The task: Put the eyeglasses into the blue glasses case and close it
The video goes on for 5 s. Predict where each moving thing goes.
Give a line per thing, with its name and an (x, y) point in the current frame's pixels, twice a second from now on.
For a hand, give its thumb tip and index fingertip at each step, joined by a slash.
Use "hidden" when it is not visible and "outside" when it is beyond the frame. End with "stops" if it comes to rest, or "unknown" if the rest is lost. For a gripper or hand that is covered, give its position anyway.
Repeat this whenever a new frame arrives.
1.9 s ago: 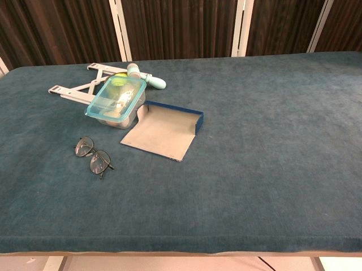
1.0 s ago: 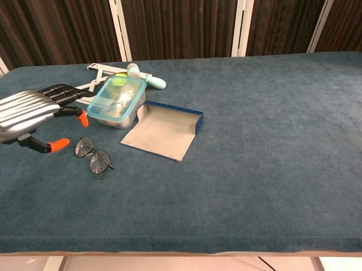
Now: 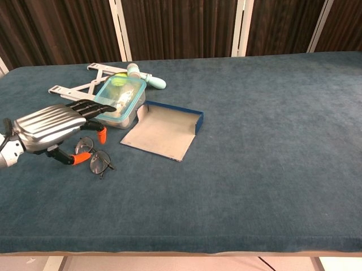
dark-framed eyeglasses: (93, 156) (93, 156) (93, 156) (95, 151) (115, 135) (147, 126) (158, 122) (158, 122) (162, 121) (161, 119) (160, 121)
robot hand with orange fingertips: (90, 155)/(103, 143) (91, 155)/(102, 147) (92, 152)/(97, 149) (92, 147)/(95, 145) (110, 131)/(113, 129) (144, 123)/(146, 120) (156, 119)/(158, 117) (154, 119)/(156, 117) (159, 117)/(161, 115) (159, 115)/(161, 113) (159, 116)/(162, 112)

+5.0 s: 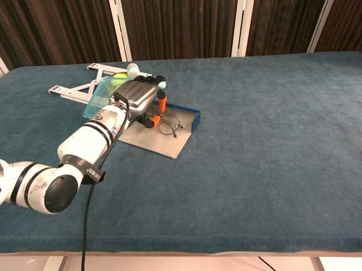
dark-framed eyeglasses: (160, 121) (167, 117) (167, 117) (167, 117) (167, 117) (167, 117) (167, 117) (167, 117) (168, 116) (169, 116) (168, 120)
blue glasses case: (160, 128) (160, 128) (160, 128) (160, 128) (160, 128) (160, 128) (160, 128) (160, 127) (161, 124) (164, 121) (164, 123)
robot hand with orange fingertips: (159, 116)/(162, 112) (160, 110)/(165, 98) (158, 112)/(167, 95) (142, 138)/(157, 111) (136, 158)/(154, 130) (142, 156)/(160, 126) (146, 151)/(163, 122) (148, 152)/(162, 123) (150, 146)/(161, 125) (153, 137)/(157, 129) (153, 132)/(154, 129)

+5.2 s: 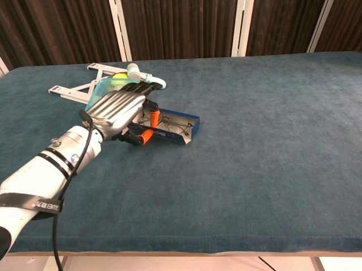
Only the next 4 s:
robot hand with orange fingertips: (153, 130)/(154, 128) (148, 119)/(150, 115) (156, 115)/(157, 110) (165, 111)/(166, 106) (169, 110)/(170, 105) (169, 108)/(175, 97) (168, 109)/(178, 86) (142, 113)/(153, 82) (79, 117)/(94, 64)

